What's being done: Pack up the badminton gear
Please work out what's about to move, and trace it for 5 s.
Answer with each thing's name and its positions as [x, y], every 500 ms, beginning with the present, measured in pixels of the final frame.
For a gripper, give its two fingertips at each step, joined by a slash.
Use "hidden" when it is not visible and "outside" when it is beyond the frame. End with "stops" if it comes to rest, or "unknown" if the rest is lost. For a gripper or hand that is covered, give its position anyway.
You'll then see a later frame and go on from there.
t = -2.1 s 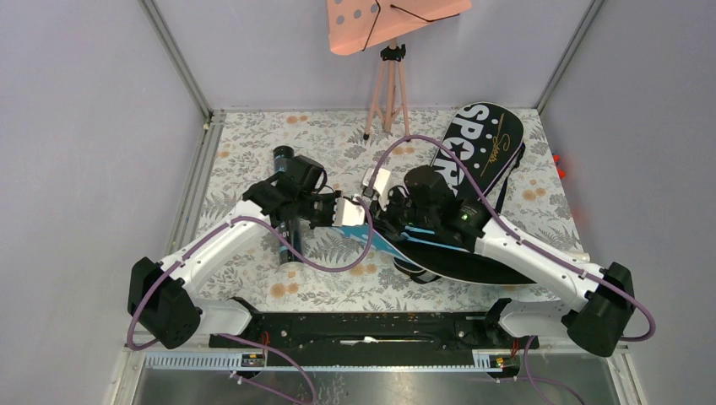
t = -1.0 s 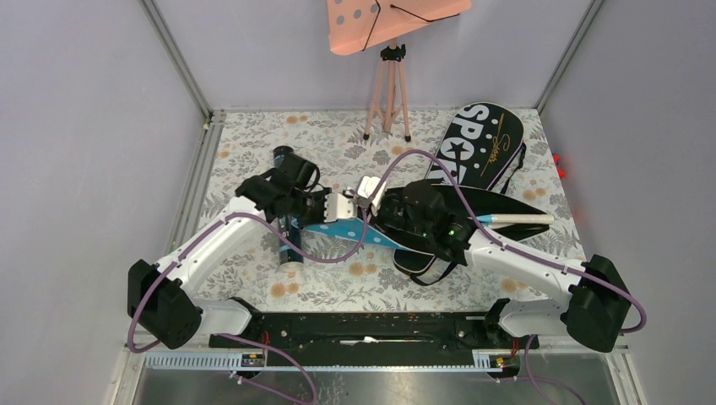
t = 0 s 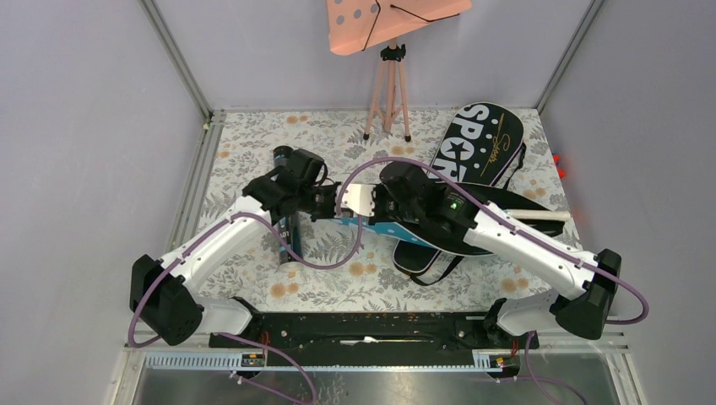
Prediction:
blue racket bag: [443, 220] [437, 200] [420, 195] [421, 203] [425, 224] [425, 224] [425, 224] [425, 221] stops
blue badminton racket: [450, 213] [439, 197] [424, 193] [425, 202] [432, 223] [432, 224] [432, 224] [432, 219] stops
blue badminton racket: [447, 217] [437, 205] [423, 198] [424, 206] [431, 227] [431, 228] [431, 228] [431, 223] stops
robot's left gripper: [342, 207]/[342, 212] [335, 204]/[334, 208] [318, 207]/[319, 212] [324, 217]/[324, 221] [332, 225]/[332, 229] [332, 225]/[332, 229] [333, 222]/[333, 227] stops
robot's right gripper: [377, 197]/[377, 197] [371, 189]/[371, 188] [363, 191]/[370, 176] [362, 201]/[376, 181] [376, 222]/[394, 199] [357, 224]/[369, 203] [355, 219]/[369, 199] [357, 212]/[367, 199] [387, 184]/[387, 184] [374, 212]/[384, 200] [363, 210]/[375, 200]

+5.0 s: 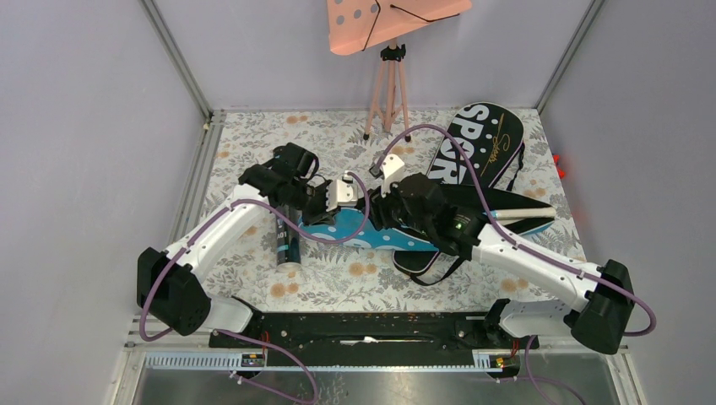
blue racket bag: [425, 218] [426, 213] [426, 193] [421, 176] [417, 182] [416, 181] [423, 182] [426, 208] [434, 214] [457, 227] [457, 226]
blue badminton racket: [432, 215] [432, 210] [428, 190] [418, 173] [415, 180] [414, 180] [421, 181] [428, 206] [437, 210] [456, 224] [453, 222]
blue badminton racket: [431, 219] [431, 215] [428, 199] [418, 182] [415, 189] [414, 189] [421, 190] [428, 213] [437, 216] [455, 228] [452, 226]
robot's left gripper: [336, 219]/[336, 224] [340, 218]/[340, 222] [338, 197]/[338, 202] [333, 204]/[333, 209] [330, 210]/[331, 215] [330, 198]/[331, 203] [339, 195]/[339, 201] [344, 220]/[343, 226] stops
robot's right gripper: [362, 209]/[375, 200] [376, 203]/[376, 203] [374, 169]/[374, 169] [362, 173]/[364, 172] [358, 182]/[371, 172] [363, 165]/[375, 161] [373, 163]/[373, 163] [366, 195]/[366, 195] [369, 188]/[369, 188] [395, 220]/[407, 206] [391, 217]/[405, 207]

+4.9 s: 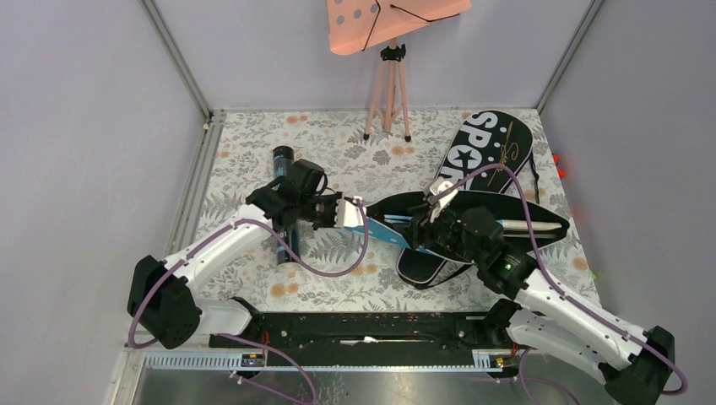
blue racket bag: [459, 226] [451, 226] [441, 213] [437, 205] [439, 204] [441, 205] [441, 208] [441, 212] [440, 218] [437, 226] [412, 215]
black shuttlecock tube: [286, 205] [286, 205] [277, 206] [265, 208] [254, 209] [246, 210] stops
blue badminton racket: [454, 222] [449, 223] [437, 210] [432, 203] [435, 203] [436, 204] [436, 206] [436, 208] [436, 214] [436, 224] [411, 212]
blue badminton racket: [453, 226] [448, 227] [436, 213] [432, 206] [435, 207] [436, 209] [436, 211] [436, 213] [436, 219] [434, 230] [410, 216]
robot's left gripper: [346, 215]/[345, 221] [341, 219]/[341, 224] [320, 217]/[319, 223] [331, 216]/[331, 223] [339, 216]/[339, 222] [339, 215]/[338, 221] [339, 218]/[338, 224] [337, 215]/[336, 221] [321, 208]/[319, 214] [325, 206]/[323, 211] [294, 146]/[326, 167]
robot's right gripper: [394, 223]/[407, 210] [386, 231]/[393, 225] [360, 225]/[369, 216] [373, 234]/[389, 219] [372, 225]/[381, 219] [365, 216]/[371, 213] [375, 215]/[384, 206] [360, 216]/[368, 203] [404, 205]/[419, 178] [397, 198]/[398, 197] [374, 167]/[374, 167]

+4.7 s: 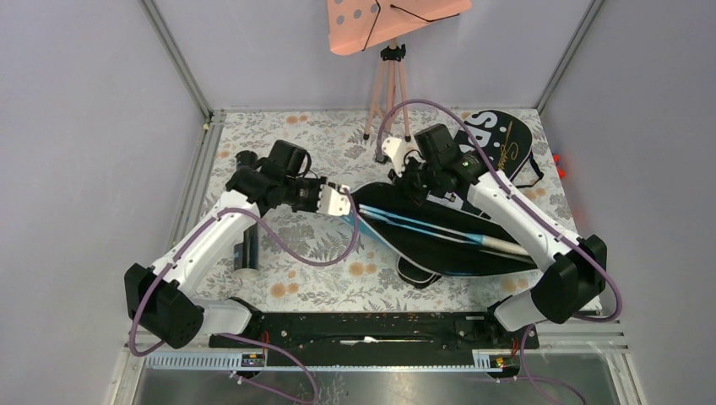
blue racket bag: [436, 228] [402, 209] [373, 190] [365, 185] [370, 194] [372, 203] [375, 213] [377, 220] [378, 225] [375, 229] [376, 232]
blue badminton racket: [436, 227] [400, 205] [370, 185] [362, 179] [365, 187] [367, 199] [369, 210] [371, 218] [372, 224] stops
blue badminton racket: [434, 234] [399, 209] [370, 186] [361, 181] [364, 189] [366, 200] [367, 212] [368, 220] [369, 227] [366, 232] [366, 232]
robot's left gripper: [326, 196]/[325, 202] [282, 167]/[317, 176] [247, 215]/[274, 205] [299, 227]/[323, 218] [337, 220]/[358, 211] [347, 207]/[363, 200] [343, 195]/[344, 195] [334, 220]/[335, 219] [335, 218]/[336, 218] [341, 220]/[342, 220] [340, 221]/[341, 221]
robot's right gripper: [396, 196]/[396, 196] [368, 168]/[368, 168] [344, 150]/[344, 150] [344, 138]/[344, 138] [348, 150]/[348, 150] [356, 156]/[356, 156] [382, 143]/[382, 143] [398, 168]/[398, 168] [394, 169]/[402, 167] [372, 164]/[381, 159] [353, 196]/[364, 187]

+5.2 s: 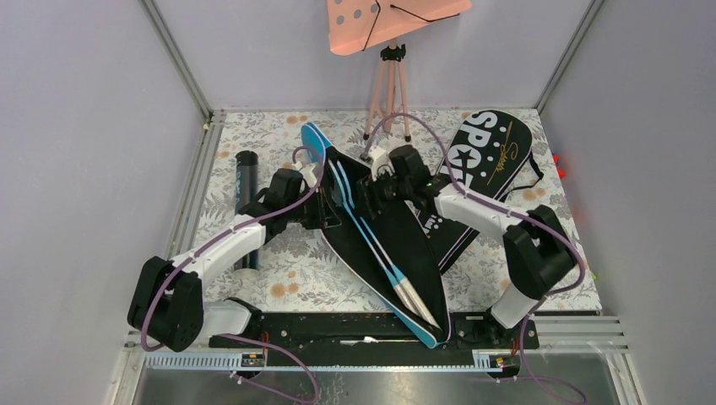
robot's left gripper: [340, 222]/[341, 222] [332, 223]/[342, 222] [310, 243]/[327, 238] [325, 237]/[326, 237] [302, 236]/[303, 236] [319, 232]/[320, 231] [325, 229]/[326, 229] [325, 229]/[326, 229] [325, 229]/[326, 229] [325, 228]/[326, 227] [322, 233]/[323, 233]
robot's right gripper: [353, 213]/[365, 202] [355, 224]/[355, 224] [358, 222]/[358, 222] [360, 221]/[360, 221] [354, 216]/[354, 216] [353, 222]/[363, 216] [342, 212]/[357, 201] [337, 199]/[341, 197] [354, 210]/[356, 208] [351, 212]/[359, 209] [329, 224]/[332, 222]

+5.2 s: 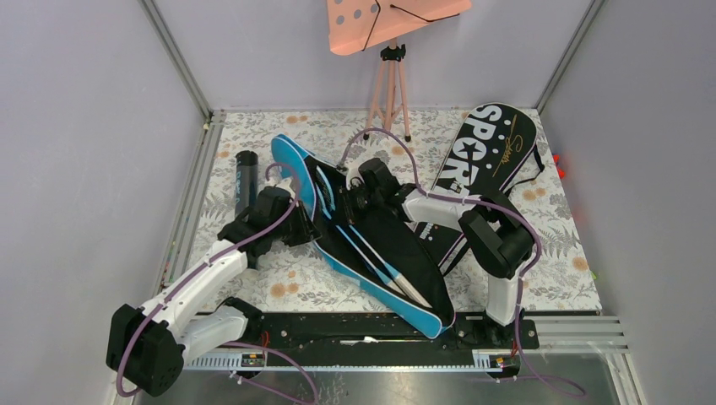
blue racket bag: [365, 237] [361, 239] [357, 241] [353, 243] [354, 243] [351, 241] [357, 238] [360, 236] [360, 236] [342, 256] [337, 262]
blue badminton racket: [356, 232] [354, 233] [351, 235] [349, 237] [350, 237] [347, 236] [352, 232] [355, 231] [357, 233] [346, 252] [343, 257]
blue badminton racket: [347, 237] [345, 239] [344, 241] [342, 243] [343, 243] [339, 244] [342, 240] [346, 238] [349, 238] [338, 253] [336, 257]
robot's left gripper: [316, 234]/[319, 233] [289, 221]/[309, 212] [289, 215]/[309, 204] [275, 202]/[300, 184] [278, 206]/[302, 190] [293, 195]/[295, 193] [302, 191]/[305, 189] [312, 189]/[317, 187] [314, 190]/[320, 188] [329, 198]/[334, 198] [336, 195]/[340, 195]
robot's right gripper: [332, 223]/[333, 222] [326, 227]/[327, 226] [326, 226]/[328, 225] [326, 229]/[327, 228] [326, 230]/[327, 229] [317, 232]/[331, 225] [327, 211]/[342, 209] [338, 211]/[344, 209] [359, 178]/[372, 166] [357, 189]/[372, 174] [362, 186]/[381, 171]

